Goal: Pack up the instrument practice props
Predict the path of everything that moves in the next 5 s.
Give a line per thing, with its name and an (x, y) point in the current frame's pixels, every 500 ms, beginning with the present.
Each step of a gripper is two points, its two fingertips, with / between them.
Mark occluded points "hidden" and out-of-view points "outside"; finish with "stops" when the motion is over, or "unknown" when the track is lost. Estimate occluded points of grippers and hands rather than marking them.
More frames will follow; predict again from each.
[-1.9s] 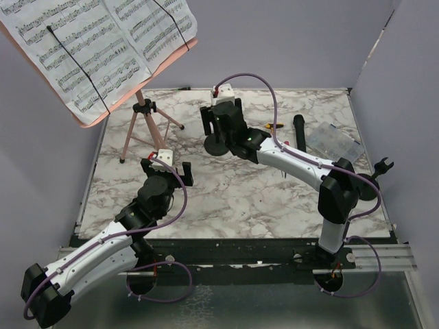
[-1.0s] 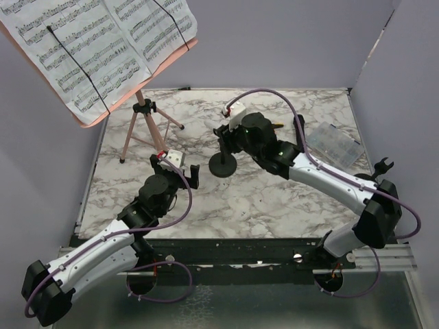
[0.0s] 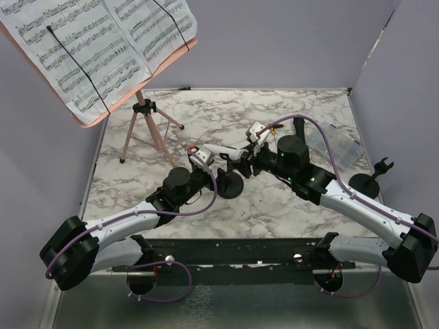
black round-base microphone stand: (230, 179) (229, 179) (230, 181) (225, 181) (219, 181) (212, 180) (198, 175) stops
white microphone: (228, 151) (226, 151) (225, 150) (224, 151) (224, 154) (225, 158) (237, 168) (243, 167) (245, 160) (244, 151) (240, 149)
robot's left gripper: (215, 160)/(234, 172) (222, 157)/(238, 164) (231, 156)/(235, 158) (228, 157)/(232, 158) (223, 158)/(228, 160) (207, 154)/(212, 155) (183, 151)/(188, 150) (183, 155)/(192, 155) (176, 162)/(194, 164) (170, 162)/(191, 167) (193, 138)/(211, 156)
robot's right gripper: (231, 162)/(238, 151) (230, 162)/(239, 152) (232, 163)/(240, 154) (235, 169)/(243, 159) (235, 172)/(243, 162) (240, 175)/(247, 164) (247, 179)/(254, 169) (251, 178)/(259, 168) (253, 170)/(262, 159) (251, 164)/(260, 153) (247, 160)/(255, 148)

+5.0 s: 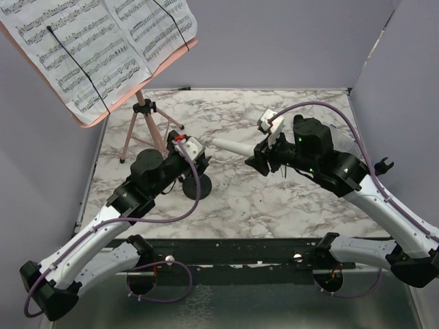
white microphone: (240, 149) (242, 150) (246, 155) (256, 146) (252, 131) (242, 123) (238, 123) (238, 126) (249, 127) (272, 129) (287, 135)
robot's left gripper: (193, 138)/(211, 156) (223, 133)/(233, 156) (249, 144)/(254, 163) (256, 147)/(259, 156) (251, 129)/(258, 134) (241, 121)/(248, 122) (245, 123)/(251, 123) (232, 125)/(242, 126) (184, 127)/(208, 128) (157, 160)/(182, 158) (146, 166)/(171, 162)
robot's right gripper: (247, 160)/(255, 148) (248, 161)/(256, 150) (249, 163)/(257, 151) (253, 155)/(262, 143) (257, 144)/(280, 129) (251, 148)/(274, 134) (242, 144)/(255, 135) (243, 146)/(249, 141) (255, 146)/(261, 143) (275, 142)/(281, 141) (289, 150)/(295, 149)

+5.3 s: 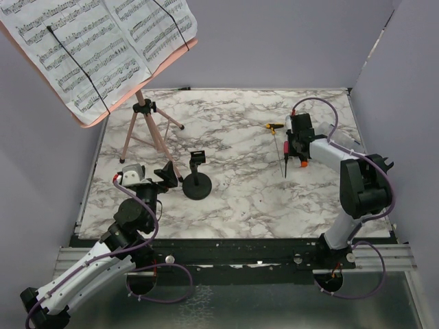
black round-base microphone stand: (197, 178) (197, 178) (197, 178) (197, 178) (197, 178) (197, 178) (197, 179) (200, 180) (230, 168) (280, 155) (318, 165)
robot's left gripper: (145, 165)/(170, 161) (144, 167)/(168, 161) (143, 167)/(167, 161) (147, 167)/(172, 162) (150, 166)/(176, 163) (150, 165)/(176, 163) (149, 165)/(176, 164) (151, 164)/(178, 165) (154, 163)/(181, 163) stops
robot's right gripper: (294, 152)/(300, 151) (291, 152)/(299, 151) (287, 149)/(302, 149) (274, 140)/(293, 137) (237, 152)/(249, 137) (206, 163)/(210, 141) (190, 172)/(191, 154) (192, 169)/(193, 161) (223, 156)/(228, 149) (277, 136)/(286, 133) (325, 138)/(336, 141)

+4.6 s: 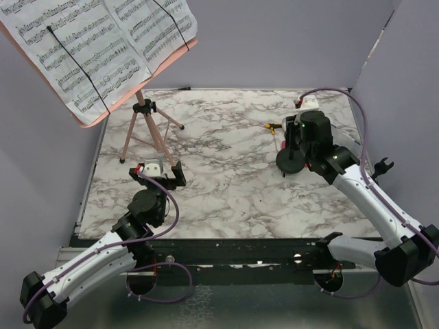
black round-base microphone stand: (291, 153) (325, 168) (331, 177) (335, 176) stops
robot's left gripper: (152, 162)/(179, 161) (152, 162)/(178, 161) (152, 162)/(178, 161) (152, 162)/(179, 161) (157, 162)/(184, 163) (157, 154)/(185, 155) (159, 128)/(189, 126) (164, 100)/(194, 98) (169, 79)/(200, 81) (110, 78)/(145, 73) (172, 104)/(196, 113)
robot's right gripper: (288, 133)/(298, 132) (329, 142)/(340, 145) (340, 151)/(350, 156) (347, 152)/(356, 157) (342, 145)/(362, 156) (335, 120)/(364, 127) (304, 112)/(327, 109) (260, 112)/(276, 102) (226, 119)/(239, 105) (200, 120)/(210, 102) (207, 129)/(220, 111)

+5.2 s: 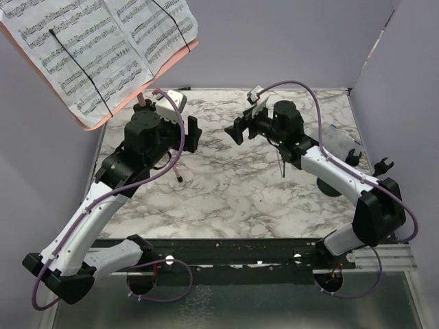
pink tripod music stand with sheet music: (111, 72) (111, 72) (111, 72) (111, 70) (110, 67) (110, 64) (111, 63) (110, 64) (108, 67) stops
robot's left gripper: (179, 122)/(201, 130) (161, 148)/(184, 150) (132, 147)/(150, 139) (112, 132)/(129, 124) (110, 95)/(130, 97) (123, 89)/(138, 95) (126, 93)/(140, 100) (118, 93)/(135, 99) (143, 121)/(159, 124) (137, 122)/(156, 121) (155, 122)/(166, 122)
robot's right gripper: (225, 129)/(242, 114) (236, 132)/(255, 117) (242, 135)/(262, 119) (244, 147)/(262, 129) (248, 152)/(266, 134) (247, 153)/(265, 135) (245, 155)/(263, 136) stops

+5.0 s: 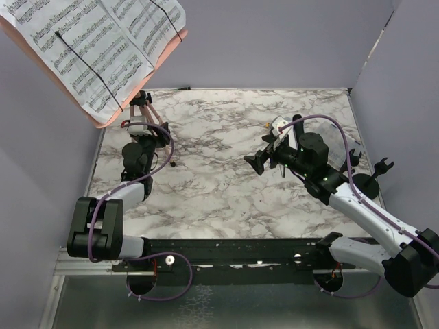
pink tripod music stand with sheet music: (107, 69) (119, 73) (145, 82) (174, 92) (192, 95) (197, 95) (215, 86) (240, 74) (232, 70) stops
robot's left gripper: (153, 122)/(166, 122) (166, 129)/(168, 129) (196, 144)/(198, 145) (217, 156)/(219, 157) (231, 165)/(232, 166) (232, 167)/(234, 168) (233, 163)/(234, 164) (220, 154)/(224, 158) (184, 142)/(199, 147) (149, 111)/(169, 113) (139, 67)/(158, 68)
robot's right gripper: (244, 157)/(261, 138) (243, 157)/(259, 139) (227, 138)/(243, 120) (215, 129)/(228, 112) (207, 130)/(216, 112) (203, 129)/(205, 125) (219, 118)/(221, 115) (230, 110)/(233, 107) (228, 105)/(231, 103) stops

